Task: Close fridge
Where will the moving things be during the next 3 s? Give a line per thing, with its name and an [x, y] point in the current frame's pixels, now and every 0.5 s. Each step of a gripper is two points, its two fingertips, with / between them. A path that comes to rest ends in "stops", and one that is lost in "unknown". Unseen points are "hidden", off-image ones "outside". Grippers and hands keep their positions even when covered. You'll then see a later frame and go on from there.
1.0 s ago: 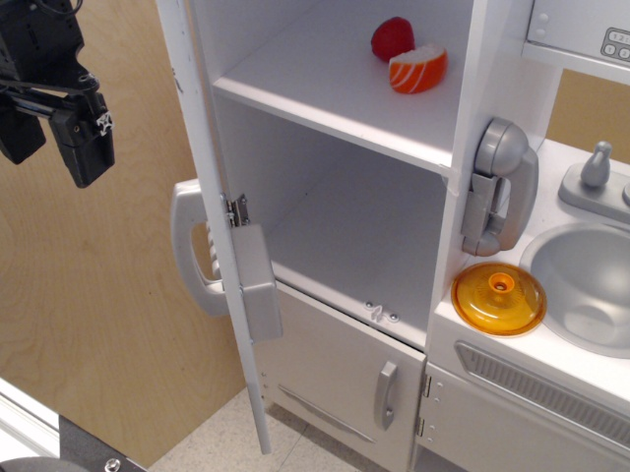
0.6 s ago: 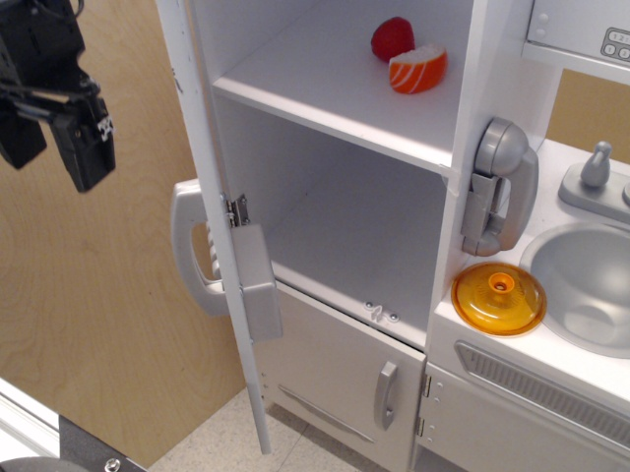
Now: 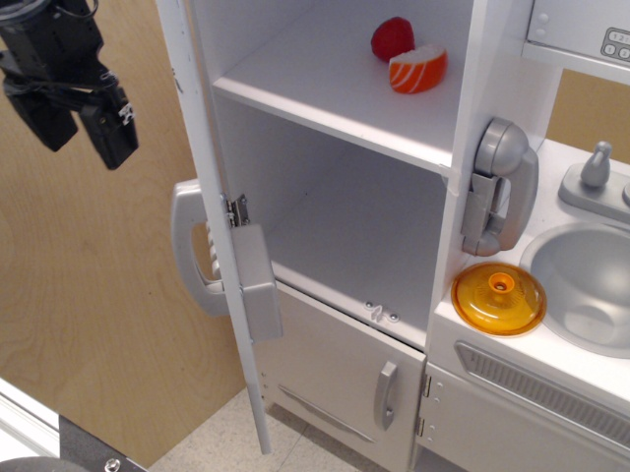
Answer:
white upper fridge door: [217, 205] [220, 204] [239, 202] [274, 189] [312, 171] [331, 157] [331, 157]
black robot gripper: [60, 147]/[119, 163] [94, 136]/[150, 156] [123, 120]/[178, 140] [161, 111]/[218, 127] [191, 95]/[252, 107] [206, 88]/[266, 99] [190, 117]/[246, 135]

